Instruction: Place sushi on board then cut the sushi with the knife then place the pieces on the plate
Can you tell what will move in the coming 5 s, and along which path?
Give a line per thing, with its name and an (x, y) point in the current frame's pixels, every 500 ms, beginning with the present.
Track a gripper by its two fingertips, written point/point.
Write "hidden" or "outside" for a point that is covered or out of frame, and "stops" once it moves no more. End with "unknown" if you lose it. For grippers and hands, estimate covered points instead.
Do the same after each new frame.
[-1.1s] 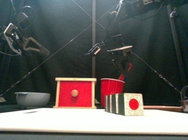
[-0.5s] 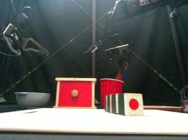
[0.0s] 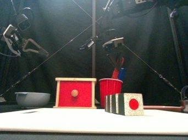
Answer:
red plastic knife: (113, 82) (114, 79) (113, 72) (113, 62) (116, 47) (121, 33) (123, 29) (116, 35) (113, 43) (111, 51) (109, 56)
left gripper: (48, 55)/(31, 59) (48, 56)/(31, 59) (48, 56)/(31, 59) (48, 55)/(31, 59) (48, 54)/(31, 58) (50, 49)/(32, 54) (53, 38)/(36, 45) (58, 32)/(42, 41) (66, 40)/(57, 50) (75, 49)/(71, 59) (80, 54)/(80, 64)
right gripper: (119, 71)/(117, 70) (120, 68)/(118, 68) (120, 61)/(118, 60) (122, 50)/(120, 49) (126, 36)/(124, 35) (135, 23)/(133, 23) (140, 23)/(139, 22) (137, 31)/(135, 30) (135, 39)/(133, 38) (132, 46)/(131, 45) (131, 51)/(130, 49)

